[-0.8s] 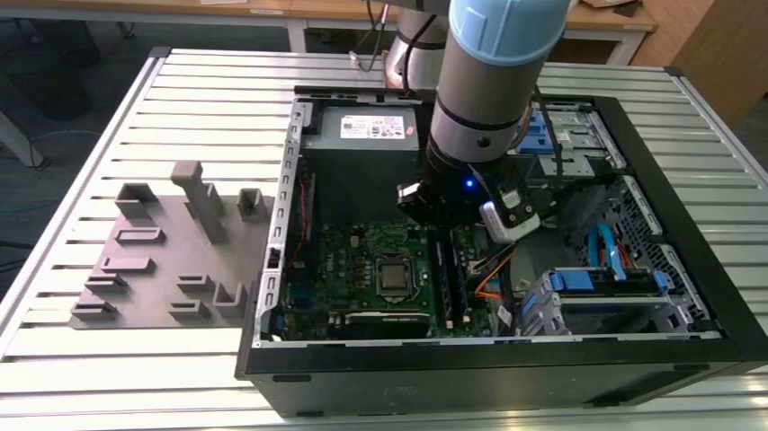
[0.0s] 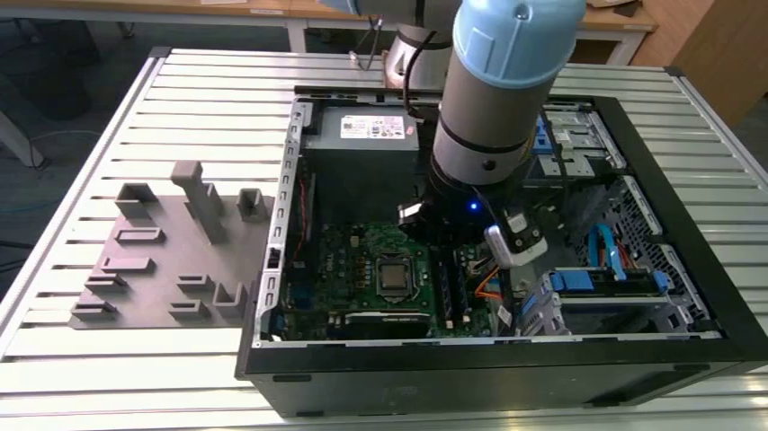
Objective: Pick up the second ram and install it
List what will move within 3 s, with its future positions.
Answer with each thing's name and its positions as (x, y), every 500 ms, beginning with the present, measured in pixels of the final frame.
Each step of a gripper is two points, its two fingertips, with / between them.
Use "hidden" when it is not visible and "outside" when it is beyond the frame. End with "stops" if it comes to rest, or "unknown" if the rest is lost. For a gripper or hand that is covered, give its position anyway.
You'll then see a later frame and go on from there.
gripper: (443, 256)/(443, 256) (444, 270)/(444, 270) (445, 278)/(445, 278) (444, 280)/(444, 280) (446, 275)/(446, 275) (450, 265)/(450, 265) (452, 258)/(452, 258)

